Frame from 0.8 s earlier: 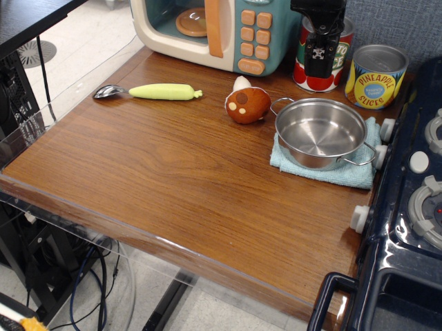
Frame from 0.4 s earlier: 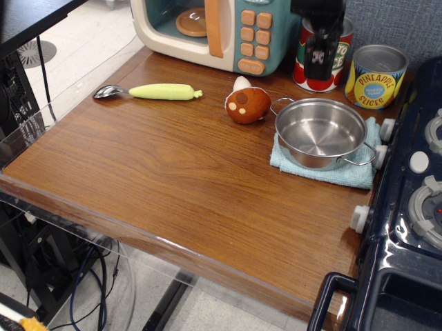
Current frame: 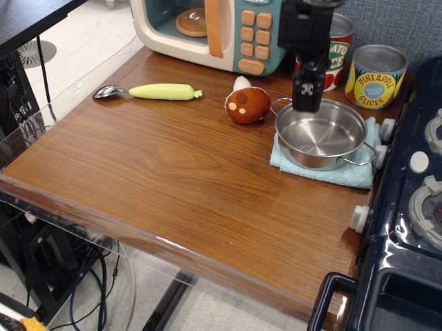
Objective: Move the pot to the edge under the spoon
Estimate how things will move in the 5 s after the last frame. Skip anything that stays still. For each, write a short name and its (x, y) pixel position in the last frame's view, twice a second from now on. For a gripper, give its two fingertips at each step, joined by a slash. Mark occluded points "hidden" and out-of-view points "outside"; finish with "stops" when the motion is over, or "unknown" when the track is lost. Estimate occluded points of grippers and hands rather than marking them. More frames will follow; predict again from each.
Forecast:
silver pot: (321, 134) (321, 134) (321, 134) (321, 134) (321, 134) (319, 134) (286, 132) (213, 122) (140, 111) (121, 122) (117, 127)
black robot gripper: (305, 110)/(314, 84) (301, 137)/(313, 108) (295, 167)/(309, 134) (295, 172)/(310, 139) (297, 172)/(308, 148) (300, 166)/(304, 157) (271, 163)/(274, 154) (207, 157)/(207, 148) (142, 151)/(139, 143) (131, 159)/(128, 151) (131, 163)/(127, 150)

